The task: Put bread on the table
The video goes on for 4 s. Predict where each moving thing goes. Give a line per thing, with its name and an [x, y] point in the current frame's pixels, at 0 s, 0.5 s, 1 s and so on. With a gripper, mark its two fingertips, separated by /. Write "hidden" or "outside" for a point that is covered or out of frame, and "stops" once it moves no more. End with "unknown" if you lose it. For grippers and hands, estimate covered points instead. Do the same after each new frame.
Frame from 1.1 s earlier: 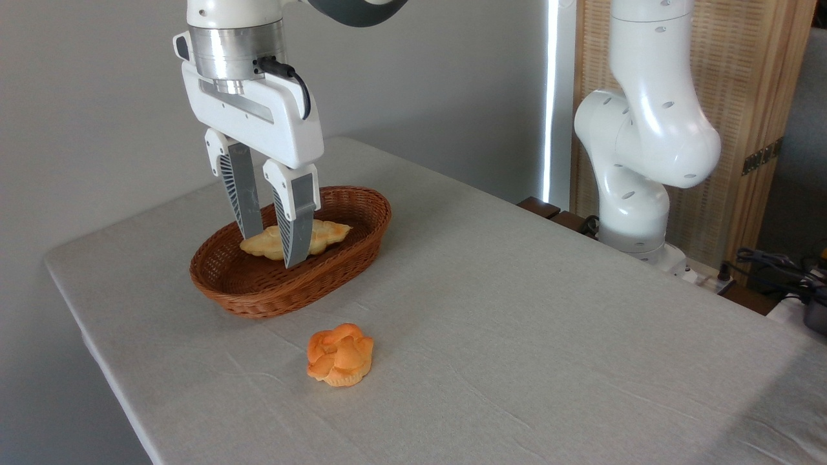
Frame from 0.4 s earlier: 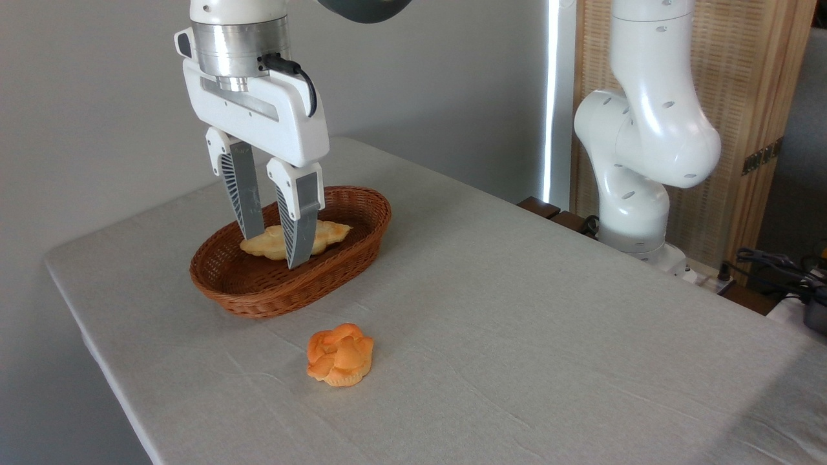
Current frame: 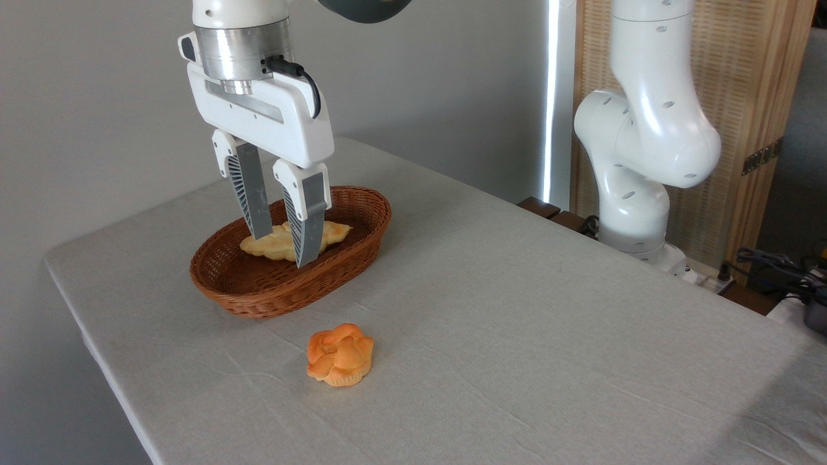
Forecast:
long pale yellow bread: [295, 239] [295, 239] [294, 239] [293, 239] [293, 238] [288, 234] [285, 226] [328, 255] [371, 298]
robot gripper: [262, 236]/[306, 265] [261, 220]/[289, 248] [284, 213]/[302, 241] [296, 232]/[311, 257] [297, 232]/[309, 251] [293, 230]/[302, 244] [290, 223]/[301, 235] [331, 250]/[350, 261] [371, 292]/[395, 302]

